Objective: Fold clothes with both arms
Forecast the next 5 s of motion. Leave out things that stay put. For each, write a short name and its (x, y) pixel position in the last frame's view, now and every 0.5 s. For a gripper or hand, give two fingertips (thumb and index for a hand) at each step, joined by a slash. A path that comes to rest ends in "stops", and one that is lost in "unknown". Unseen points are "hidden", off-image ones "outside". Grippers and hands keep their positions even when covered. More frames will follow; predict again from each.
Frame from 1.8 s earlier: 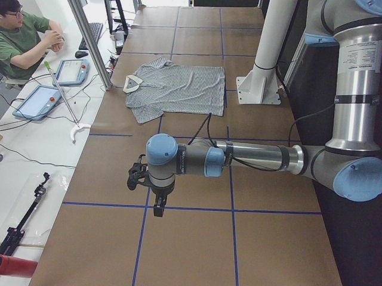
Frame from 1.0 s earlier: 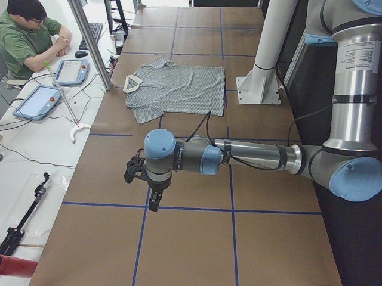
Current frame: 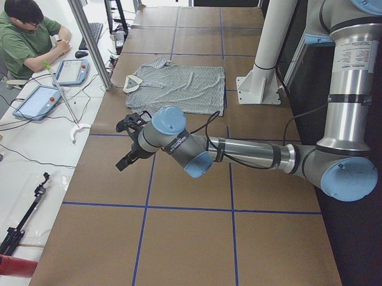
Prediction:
robot's left gripper: (121, 168)/(139, 154) (107, 145)/(126, 134) (122, 123)/(136, 112) (128, 113)/(138, 100) (131, 110)/(141, 98) stops
robot's right gripper: (177, 4)/outside (169, 2)/outside (161, 12)/(159, 8) (152, 29)/(153, 25) (150, 47)/(153, 42) (156, 55)/(158, 50) (159, 56)/(160, 52) (160, 57)/(161, 53) (161, 58)/(162, 54) stops

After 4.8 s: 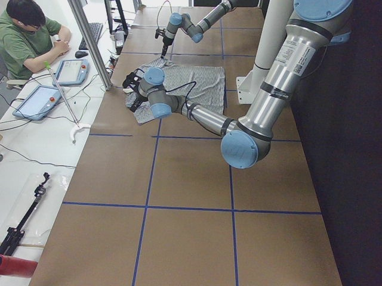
robot's right gripper: (162, 59)/(163, 55) (163, 59)/(163, 56) (162, 58)/(162, 58) (159, 57)/(159, 57) (156, 64)/(156, 64) (156, 70)/(156, 70) (155, 73)/(155, 73) (150, 70)/(153, 64) (152, 67)/(154, 61) (154, 67)/(156, 63) (157, 66)/(159, 62)

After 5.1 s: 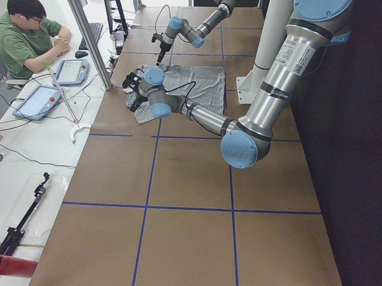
robot's left gripper: (133, 110)/(142, 98) (133, 110)/(142, 98) (133, 110)/(142, 98) (134, 111)/(142, 99) (134, 111)/(142, 99) (134, 111)/(142, 99) (130, 115)/(137, 103) (134, 118)/(138, 108) (136, 121)/(139, 112) (135, 124)/(138, 116) (138, 124)/(141, 117)
robot's right gripper: (158, 66)/(159, 62) (159, 67)/(160, 64) (161, 64)/(161, 64) (163, 65)/(163, 65) (166, 70)/(166, 68) (167, 67)/(169, 61) (158, 46)/(159, 40) (158, 36)/(157, 30) stops

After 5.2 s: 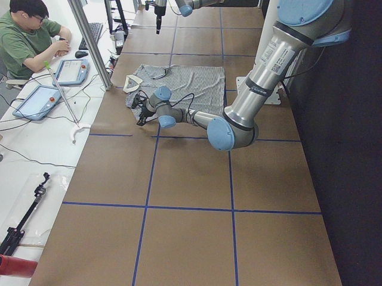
robot's left gripper: (138, 125)/(141, 117) (138, 124)/(140, 118) (139, 124)/(141, 118) (140, 121)/(140, 121) (140, 113)/(140, 113) (143, 97)/(143, 97) (147, 92)/(147, 92) (149, 89)/(150, 84) (158, 87)/(162, 76) (179, 91)/(183, 79) (208, 104)/(208, 92)
robot's right gripper: (158, 35)/(158, 30) (158, 35)/(158, 29) (158, 35)/(158, 29) (158, 35)/(158, 30) (158, 35)/(158, 29) (158, 35)/(158, 29) (158, 35)/(158, 29) (158, 36)/(159, 30) (168, 47)/(169, 42) (198, 61)/(200, 57) (213, 65)/(215, 60)

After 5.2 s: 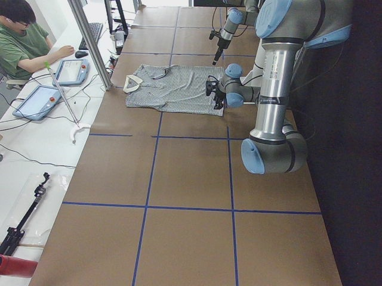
hand on the left: (69, 46)/(74, 49) (68, 47)/(72, 51) (36, 64)/(39, 69) (10, 79)/(11, 84) (13, 78)/(15, 85) (17, 78)/(19, 86) (21, 76)/(23, 82) (30, 64)/(33, 68) (42, 48)/(46, 51) (31, 67)/(35, 71) (24, 76)/(27, 81)
robot's left gripper: (215, 109)/(215, 100) (216, 114)/(216, 106) (217, 117)/(216, 110) (218, 116)/(218, 109) (220, 115)/(219, 109) (220, 111)/(220, 111) (220, 107)/(220, 107) (220, 104)/(220, 104) stops
robot's right gripper: (214, 65)/(216, 60) (213, 65)/(216, 60) (213, 65)/(216, 60) (213, 65)/(215, 60) (213, 66)/(215, 60) (213, 66)/(215, 61) (215, 68)/(217, 62) (218, 69)/(219, 64) stops

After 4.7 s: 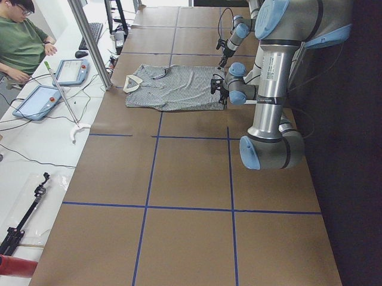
striped polo shirt: (176, 88) (176, 88) (176, 87) (178, 84) (183, 82) (180, 83) (175, 86) (170, 88) stops
hand on the left: (26, 74)/(30, 78) (22, 78)/(25, 83) (20, 80)/(21, 86) stops
hand on the right: (47, 49)/(52, 54) (47, 49)/(52, 54) (47, 49)/(53, 54) (47, 49)/(53, 54) (47, 49)/(53, 54) (38, 38)/(42, 40) (28, 26)/(29, 24) (20, 14)/(17, 9) (18, 11)/(16, 5) stops
robot's left gripper: (220, 103)/(220, 102) (220, 102)/(220, 102) (220, 101)/(220, 100) (225, 82)/(225, 82) (225, 62)/(225, 62) (199, 68)/(199, 68) (170, 76)/(170, 76) (150, 87)/(150, 87) (142, 101)/(142, 100) (146, 105)/(147, 102) (152, 104)/(157, 95)
robot's right gripper: (219, 70)/(220, 66) (220, 70)/(220, 67) (220, 69)/(220, 68) (221, 58)/(221, 57) (224, 35)/(224, 35) (206, 33)/(206, 32) (179, 40)/(179, 40) (161, 51)/(161, 51) (152, 59)/(152, 59) (155, 62)/(155, 62) (153, 60)/(156, 54)

